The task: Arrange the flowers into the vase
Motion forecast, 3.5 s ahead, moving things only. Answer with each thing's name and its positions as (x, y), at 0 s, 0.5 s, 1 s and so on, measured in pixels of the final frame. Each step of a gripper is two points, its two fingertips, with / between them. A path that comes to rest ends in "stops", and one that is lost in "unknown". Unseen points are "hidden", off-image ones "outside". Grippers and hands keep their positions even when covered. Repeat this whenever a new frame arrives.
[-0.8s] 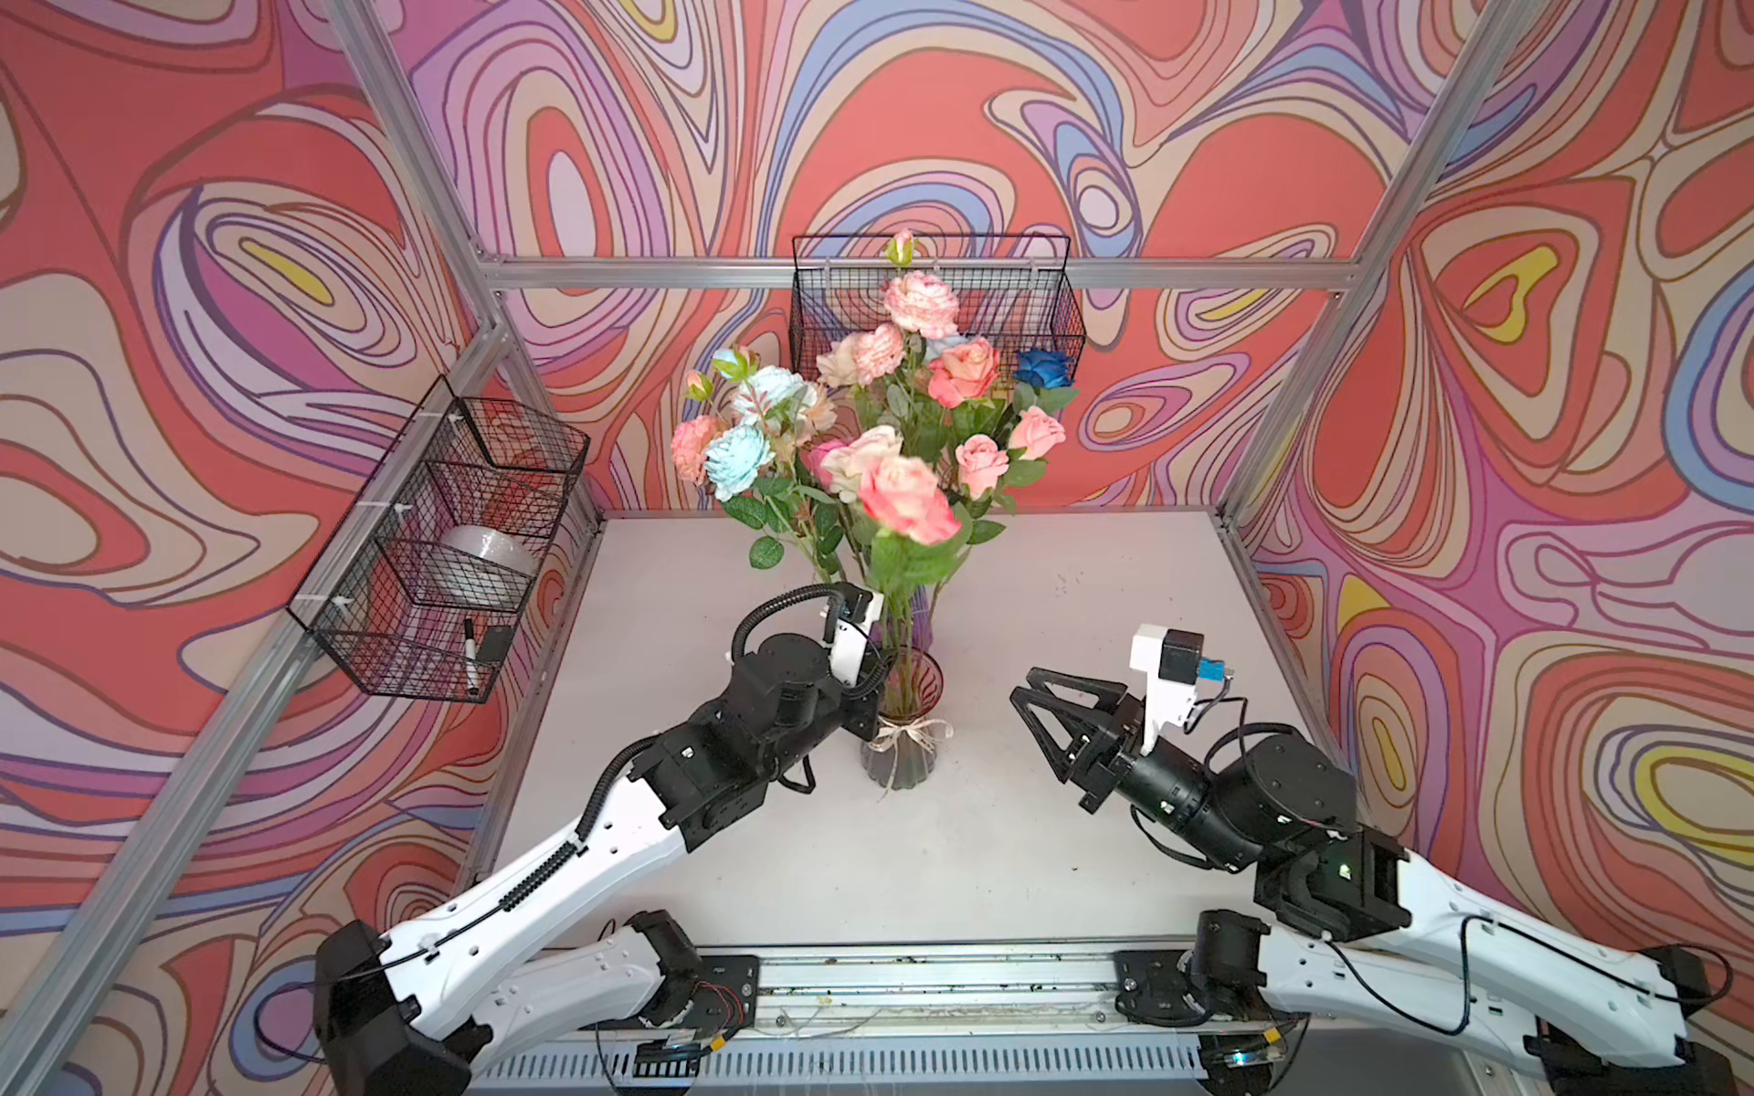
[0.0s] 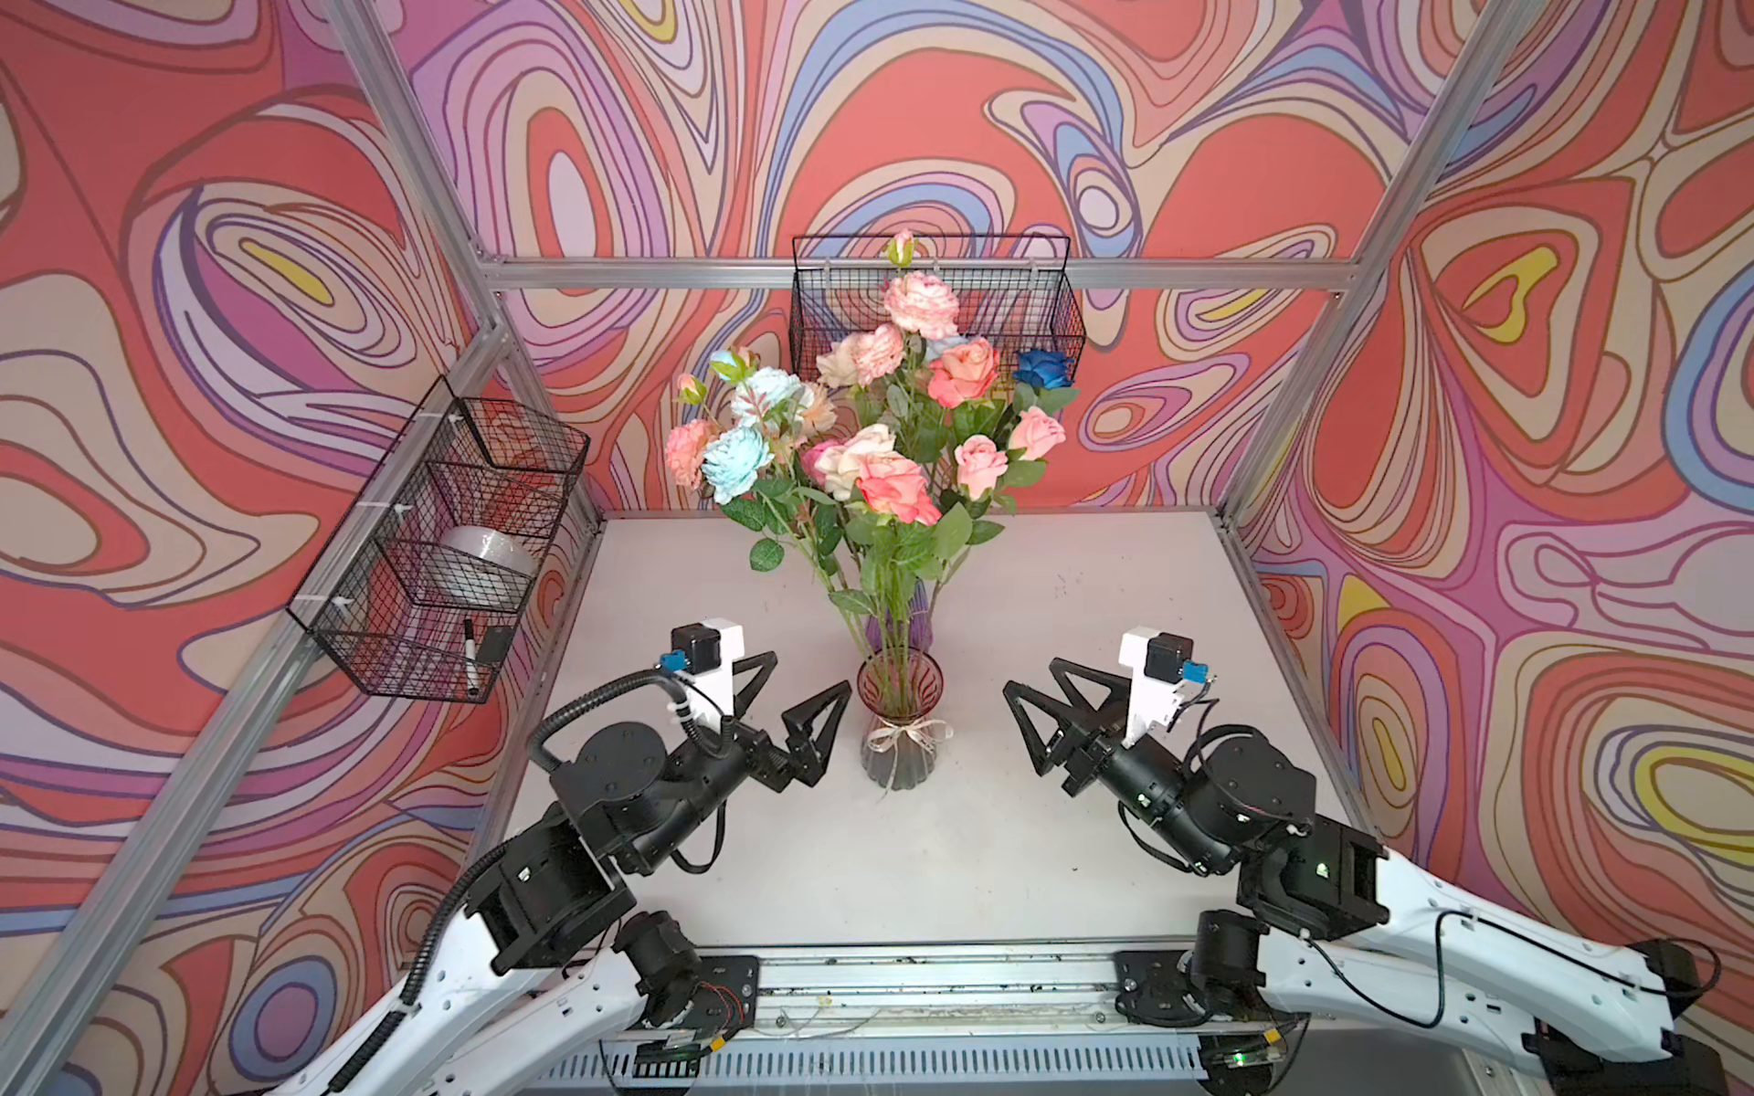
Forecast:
robot's left gripper: (778, 658)/(848, 687) (726, 685)/(805, 686) (641, 658)/(714, 644) (657, 671)/(725, 664) stops
robot's right gripper: (1008, 686)/(1051, 665) (1010, 692)/(1082, 689) (1036, 671)/(1105, 679) (1040, 674)/(1111, 681) (1099, 620)/(1170, 640) (1129, 628)/(1194, 642) (1116, 635)/(1177, 644) (1112, 629)/(1172, 635)

